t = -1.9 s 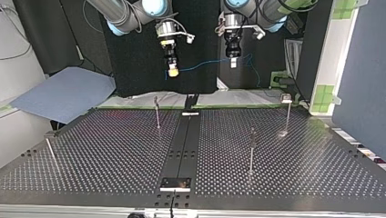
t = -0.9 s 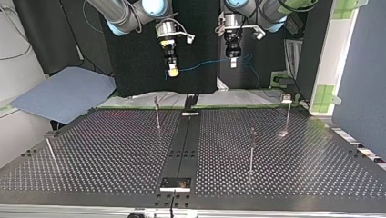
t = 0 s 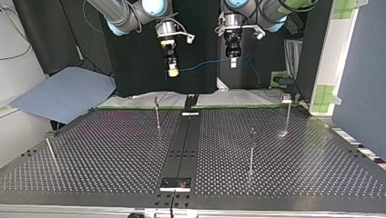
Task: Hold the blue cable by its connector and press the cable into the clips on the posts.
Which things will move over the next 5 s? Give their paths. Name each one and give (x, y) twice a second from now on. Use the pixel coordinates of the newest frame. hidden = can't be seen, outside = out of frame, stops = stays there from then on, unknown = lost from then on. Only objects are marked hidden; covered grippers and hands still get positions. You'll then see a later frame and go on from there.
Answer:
blue cable: (230, 59) (230, 59) (231, 57) (231, 55) (232, 54) (232, 54) (232, 57) (232, 65) (235, 74) (240, 87) (246, 97)
robot's left gripper: (233, 66) (233, 66) (234, 66) (235, 60) (235, 60) (235, 60) (238, 61) (241, 72) (249, 81) (259, 93) (264, 109)
robot's right gripper: (174, 71) (174, 71) (174, 71) (175, 65) (175, 65) (175, 65) (174, 70) (179, 80) (182, 89) (188, 97) (189, 102)

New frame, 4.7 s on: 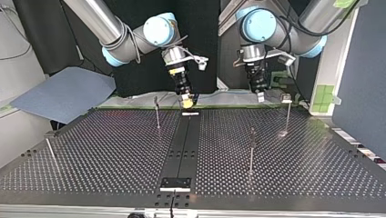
blue cable: (242, 93) (249, 101) (256, 108) (252, 109) (253, 115) (253, 123) (256, 126) (256, 128) (255, 128) stops
robot's left gripper: (261, 100) (271, 116) (282, 121) (269, 117) (270, 122) (269, 130) (272, 133) (273, 142) (279, 152) (275, 157) (278, 160)
robot's right gripper: (188, 101) (191, 104) (195, 112) (198, 115) (197, 121) (196, 126) (202, 130) (202, 132) (195, 137) (187, 146) (180, 148)

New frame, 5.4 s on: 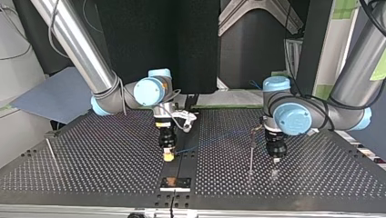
blue cable: (251, 129) (250, 138) (251, 138) (253, 139) (253, 135) stops
robot's left gripper: (277, 161) (276, 156) (275, 155) (279, 145) (275, 130) (265, 122) (258, 126) (258, 125) (256, 125) (240, 124) (234, 136)
robot's right gripper: (170, 153) (161, 153) (168, 151) (180, 150) (188, 149) (193, 147) (195, 146) (195, 146) (195, 145) (193, 146) (192, 147)

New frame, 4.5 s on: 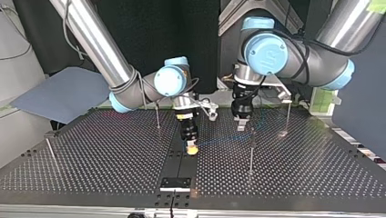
blue cable: (252, 135) (252, 135) (251, 135) (251, 134) (251, 134) (251, 134) (249, 133) (244, 132) (241, 130) (239, 128) (236, 125)
robot's left gripper: (240, 124) (234, 136) (239, 140) (239, 148) (239, 149) (240, 149) (229, 144) (216, 133) (202, 122) (198, 114) (195, 109)
robot's right gripper: (193, 146) (192, 147) (188, 149) (188, 149) (189, 149) (187, 149) (182, 140) (171, 133) (166, 120) (161, 105) (158, 91)

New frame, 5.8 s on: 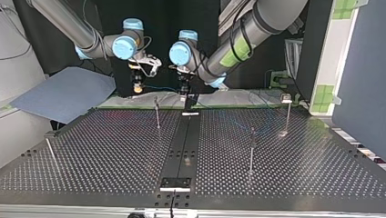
blue cable: (232, 121) (231, 119) (229, 120) (228, 120) (227, 120) (227, 120) (227, 121) (227, 122) (227, 122) (227, 123) (226, 128)
robot's left gripper: (183, 100) (178, 98) (171, 100) (170, 101) (171, 100) (165, 99) (163, 100) (162, 101) (163, 104) (164, 107) (166, 115)
robot's right gripper: (140, 86) (138, 90) (137, 92) (133, 95) (131, 96) (129, 100) (128, 101) stops

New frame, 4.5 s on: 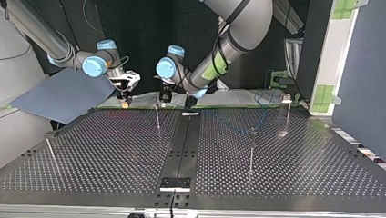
blue cable: (227, 123) (226, 128) (226, 132) (225, 135) (225, 135) (225, 131) (226, 125) stops
robot's left gripper: (164, 107) (166, 115) (168, 123) (170, 120) (171, 119) (172, 116) (169, 104) (161, 96) (159, 96) (159, 96) (160, 100)
robot's right gripper: (127, 102) (127, 103) (126, 108) (124, 113) (123, 114) (125, 113) stops

